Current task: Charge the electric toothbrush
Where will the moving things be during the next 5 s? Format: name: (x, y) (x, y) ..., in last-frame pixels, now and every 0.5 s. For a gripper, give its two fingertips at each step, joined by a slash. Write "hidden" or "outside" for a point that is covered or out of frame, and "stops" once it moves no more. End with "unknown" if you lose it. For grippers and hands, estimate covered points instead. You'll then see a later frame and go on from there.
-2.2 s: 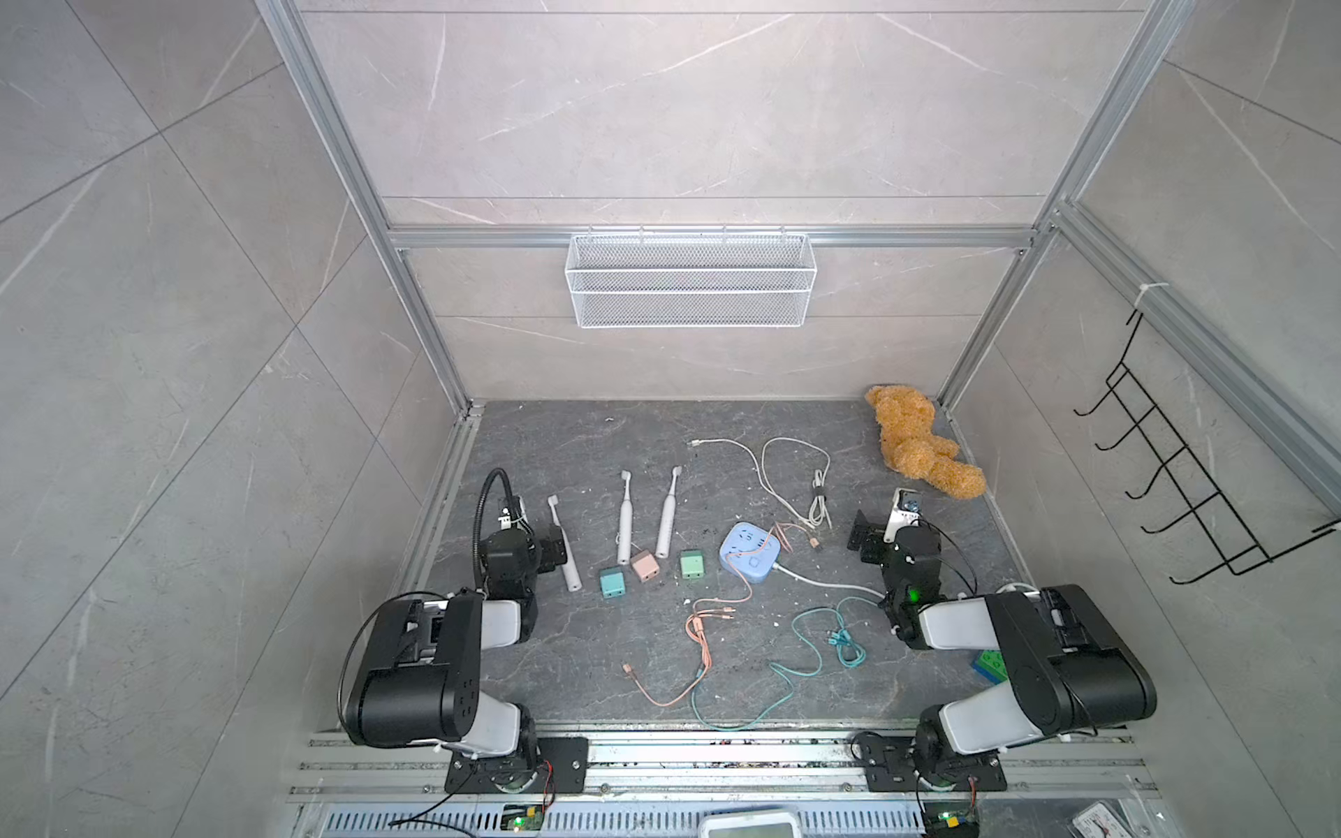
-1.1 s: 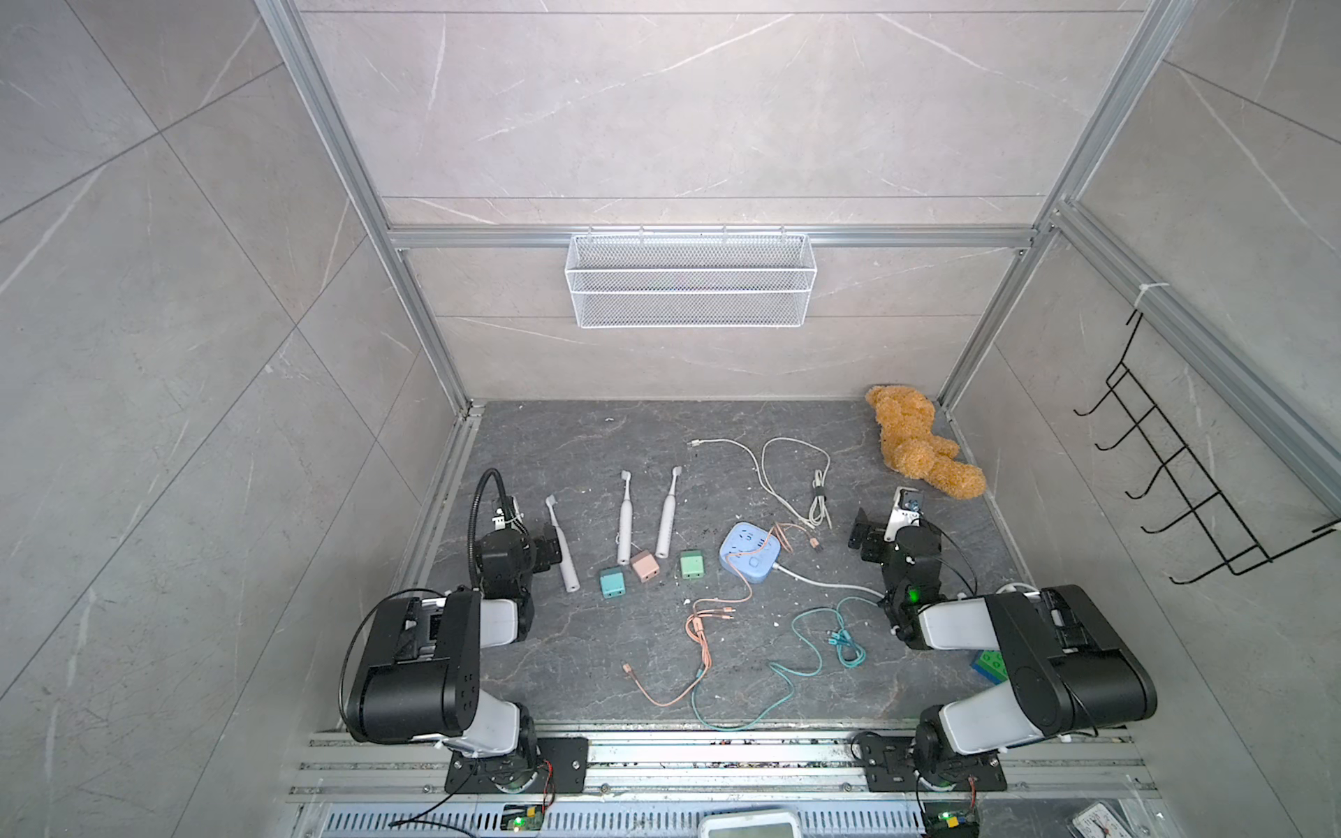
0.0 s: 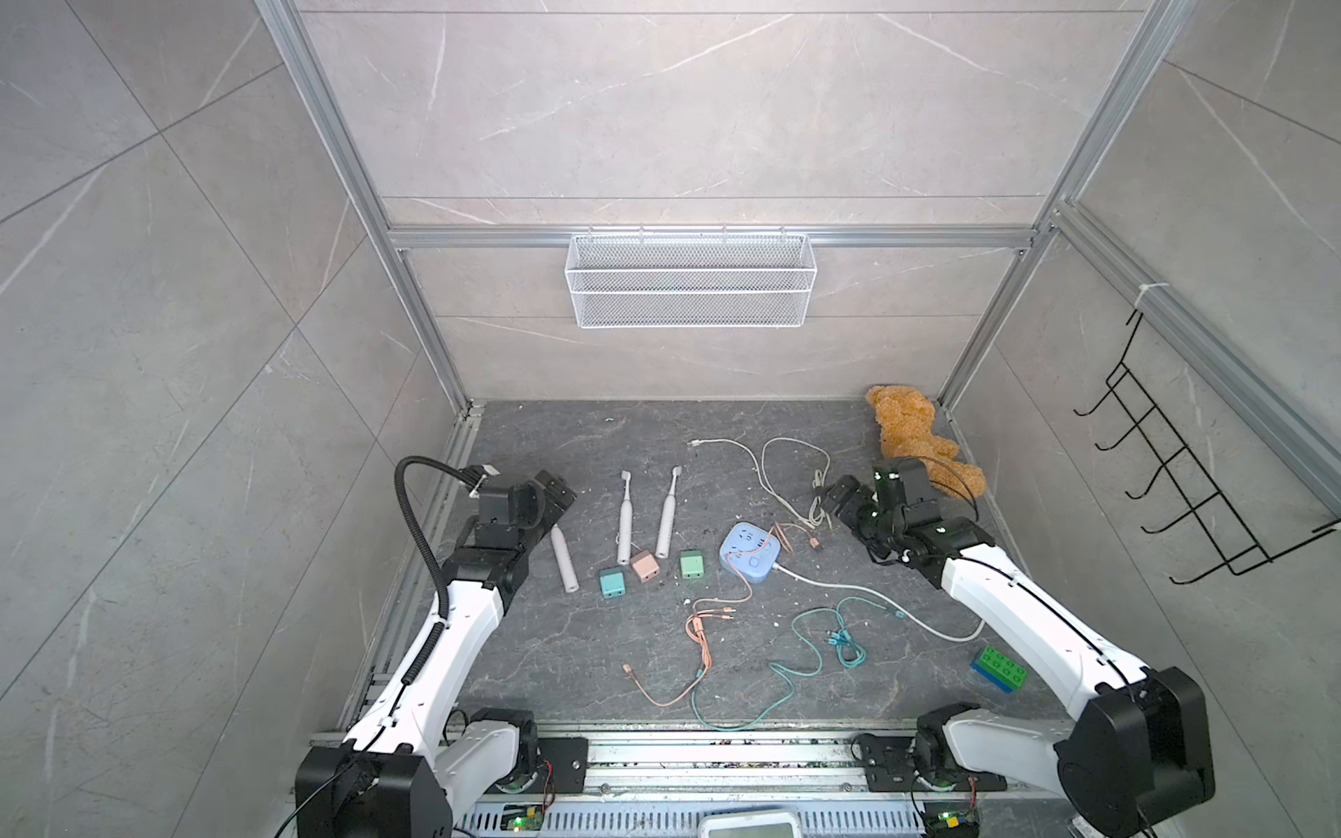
robot's left gripper: (529, 519)/(563, 479) (549, 532)/(589, 497) (556, 536)/(596, 501) (560, 537)/(600, 504) (563, 538)/(602, 504) stops
robot's right gripper: (822, 494)/(858, 525) (791, 517)/(819, 545) (778, 508)/(798, 530) (775, 516)/(790, 531) (780, 519)/(781, 520) (768, 499)/(791, 522) (769, 511)/(788, 530) (771, 517)/(775, 522) (765, 510)/(782, 529) (763, 513)/(780, 531) (762, 517)/(767, 524)

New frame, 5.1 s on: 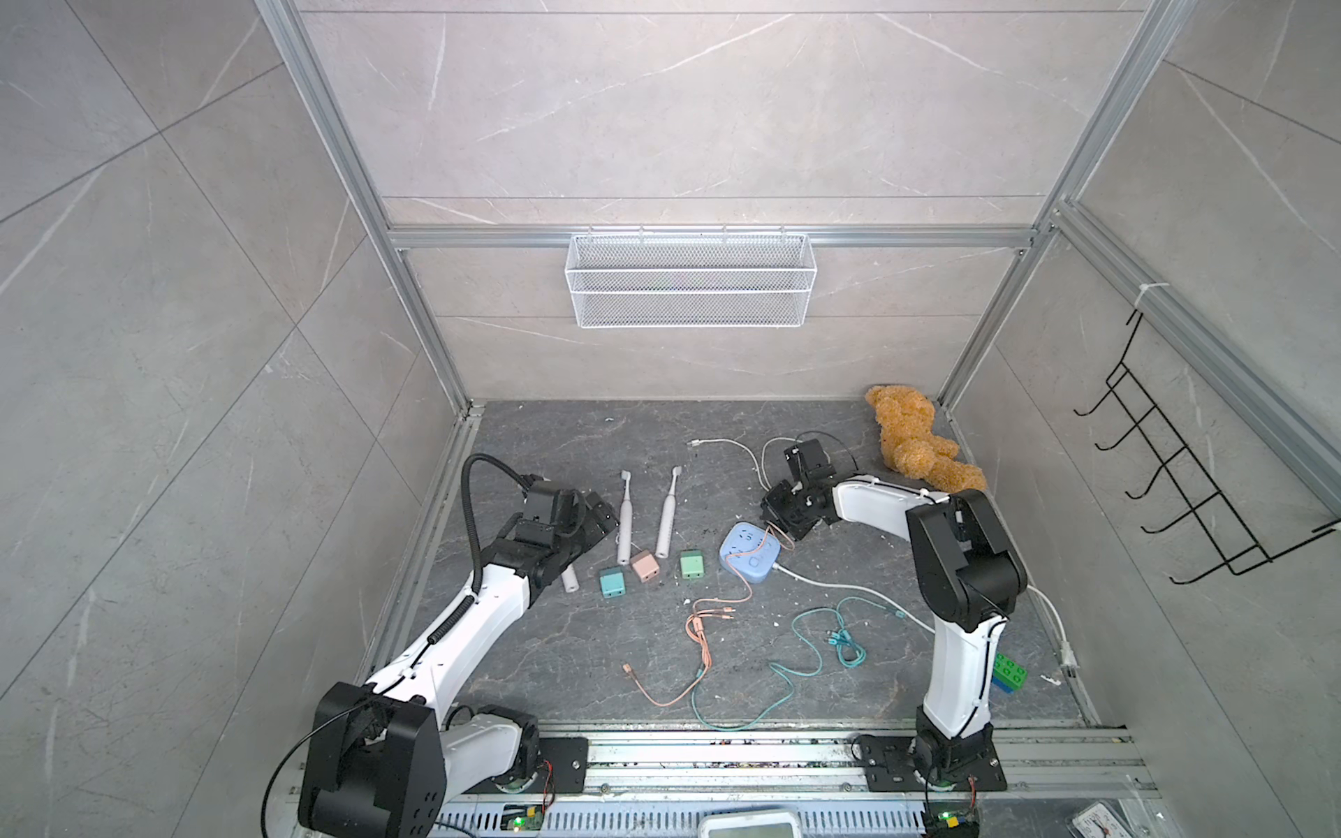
robot's left gripper: (573, 541)/(610, 509) (574, 540)/(610, 506) (586, 538)/(615, 499) (644, 572)/(661, 531) (675, 574)/(688, 544) (689, 565)/(697, 543) (694, 563)/(698, 548) (692, 556)/(695, 546) (689, 550)/(690, 544) (683, 551)/(684, 548) (670, 551)/(671, 549)
robot's right gripper: (762, 518)/(765, 523) (751, 496)/(752, 497) (686, 557)/(687, 556) (681, 596)/(682, 595) (677, 601)/(678, 600) (675, 602)/(676, 601) (678, 604)/(679, 603) (686, 611)/(687, 610) (684, 605)/(685, 604) (688, 607)/(689, 605) (678, 578)/(689, 568)

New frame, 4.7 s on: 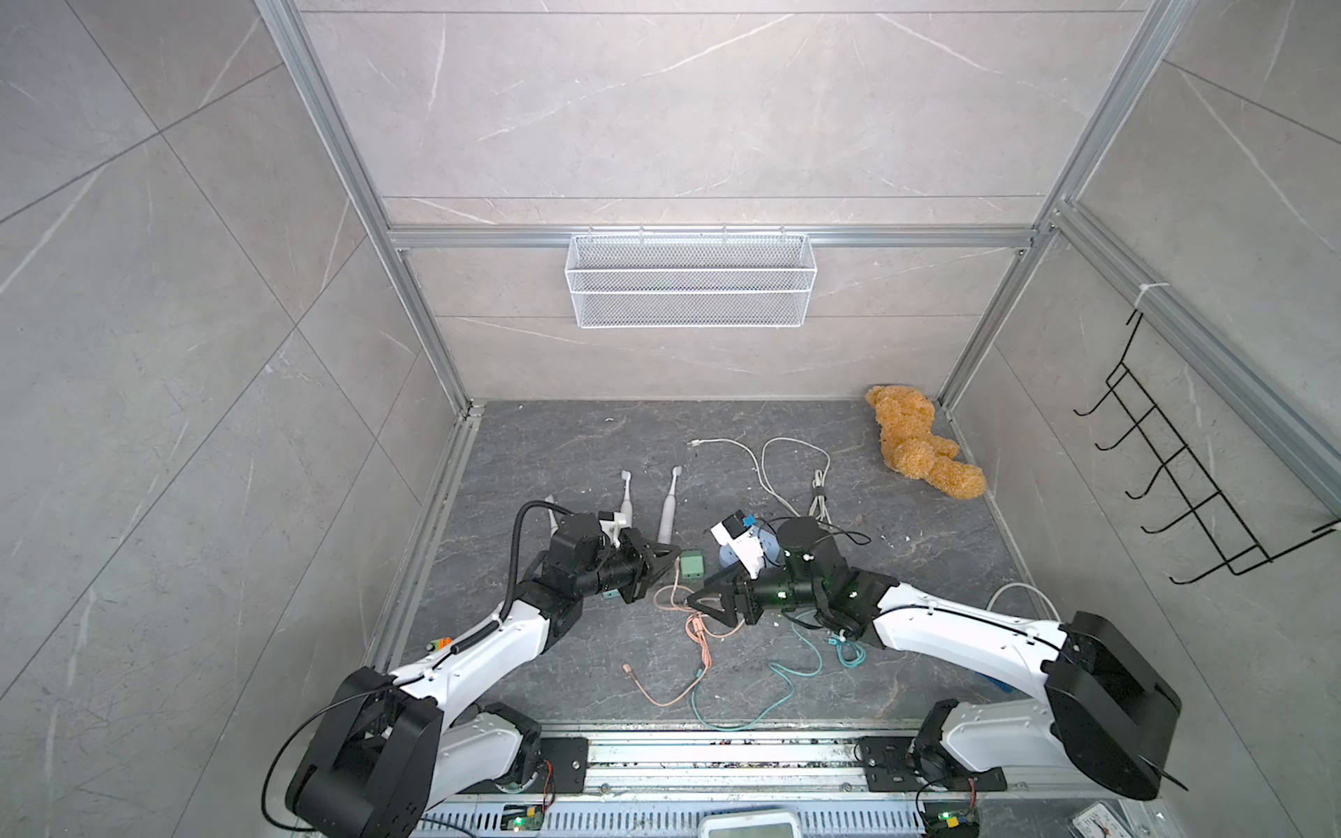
robot's right gripper: (688, 602)/(704, 586) (670, 571)/(675, 568) (668, 564)/(670, 563) (667, 569)/(670, 567) (665, 573)/(665, 572) (673, 588)/(674, 588) (675, 602)/(676, 601) (675, 602)/(675, 602) (673, 599)/(673, 599) (670, 594)/(674, 591) (669, 580)/(668, 581)

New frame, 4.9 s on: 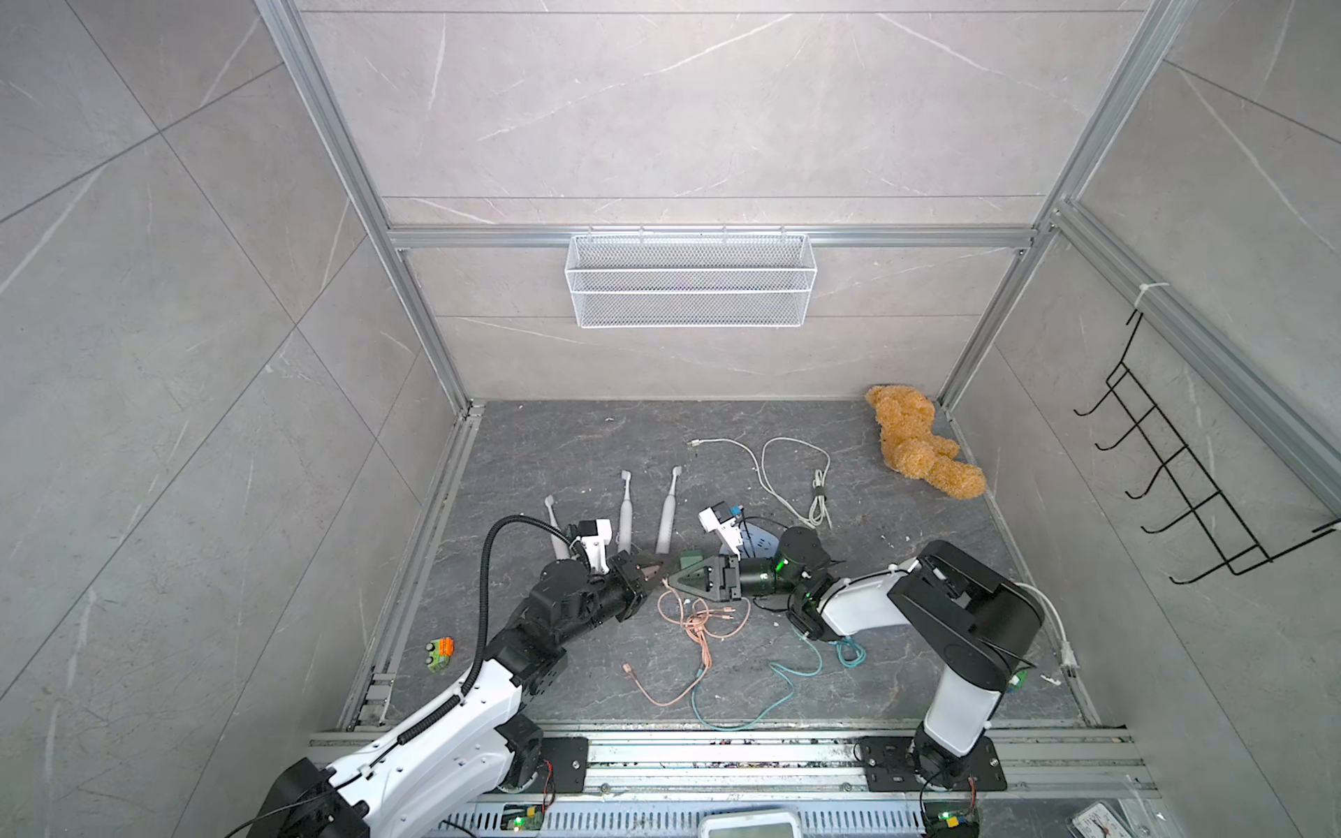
robot's left gripper: (670, 560)/(670, 559) (670, 557)/(671, 556) (670, 554)/(671, 553) (670, 551)/(670, 550) (623, 544)/(643, 521) (574, 578)/(600, 542) (588, 596)/(621, 567) (588, 595)/(623, 572) (591, 590)/(625, 575) stops
robot's right gripper: (669, 581)/(668, 582) (670, 579)/(668, 580) (670, 580)/(669, 581) (669, 582)/(668, 582) (694, 568)/(695, 568) (713, 604)/(716, 602) (706, 640)/(709, 637) (698, 642)/(701, 639) stops

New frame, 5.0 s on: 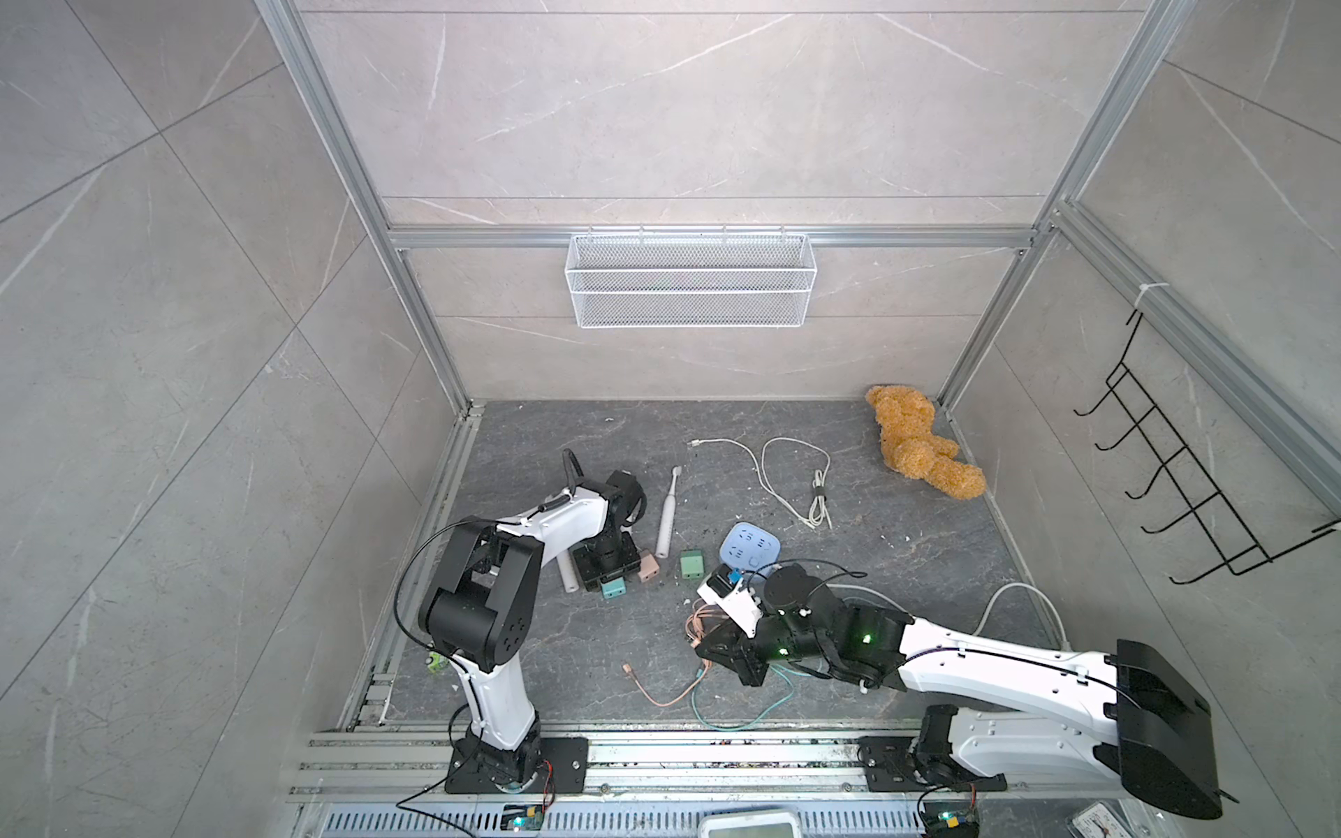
teal charger cube: (612, 585) (613, 588) (616, 583) (642, 558) (664, 555) (676, 549) (686, 542) stops
robot's left gripper: (598, 589)/(625, 578) (601, 592)/(622, 583) (607, 587)/(628, 577) (636, 561)/(654, 549) (661, 555)/(674, 543) (677, 551)/(683, 536) (686, 540)/(689, 526) stops
robot's right gripper: (697, 652)/(699, 648) (694, 655)/(696, 651) (691, 661)/(692, 657) (690, 665)/(690, 661) (690, 644)/(691, 641) (696, 590)/(698, 588) (692, 565)/(693, 565) (700, 549)/(699, 549) stops

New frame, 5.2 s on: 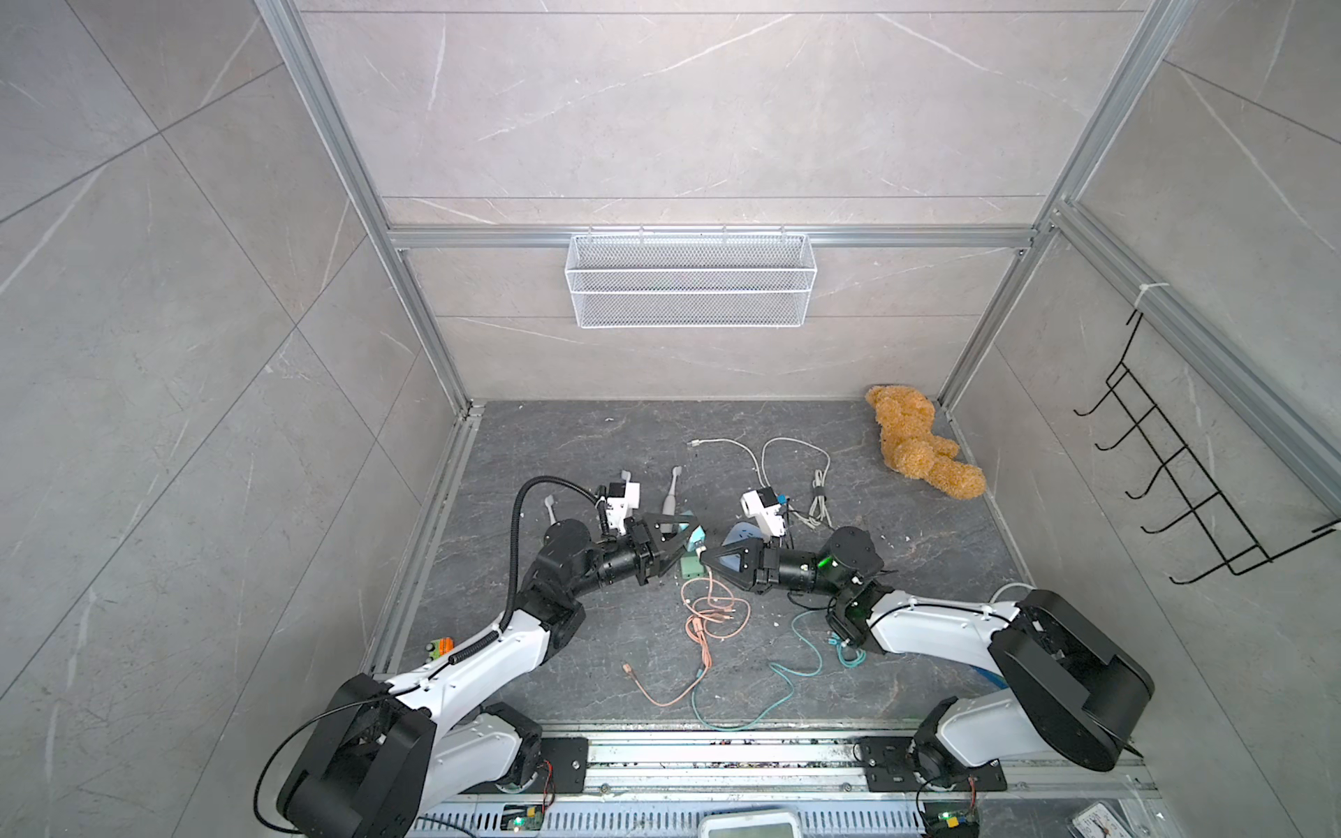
robot's left gripper: (697, 537)/(700, 525) (699, 543)/(702, 531) (701, 542)/(705, 531) (702, 537)/(707, 526) (691, 559)/(698, 546) (680, 553)/(685, 536) (681, 555)/(685, 535) (683, 549)/(685, 529) (684, 554)/(686, 528) (633, 539)/(657, 503) (598, 559)/(635, 529)
robot's right gripper: (701, 557)/(700, 558) (705, 561)/(705, 562) (706, 557)/(706, 558) (707, 548)/(706, 550) (730, 536)/(733, 539) (702, 567)/(721, 558) (683, 562)/(703, 549) (677, 549)/(687, 542) (679, 548)/(688, 542) (729, 547)/(742, 542) (778, 535)/(792, 532)

